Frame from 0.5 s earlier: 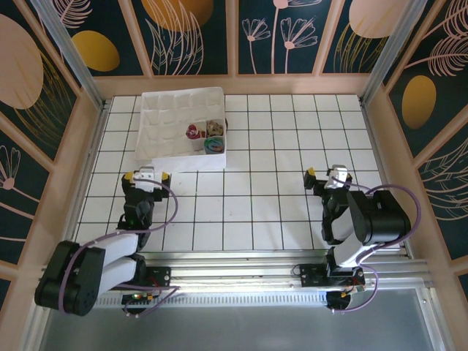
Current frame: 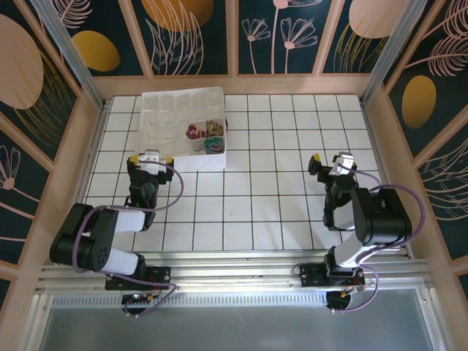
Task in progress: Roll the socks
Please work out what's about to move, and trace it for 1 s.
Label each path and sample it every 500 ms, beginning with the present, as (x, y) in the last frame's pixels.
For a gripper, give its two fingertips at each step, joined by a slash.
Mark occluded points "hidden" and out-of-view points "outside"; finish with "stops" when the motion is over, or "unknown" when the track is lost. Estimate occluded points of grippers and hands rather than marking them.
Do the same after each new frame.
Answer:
robot's left gripper: (139, 156)/(166, 157) (127, 158)/(154, 156) (128, 161)/(154, 158)

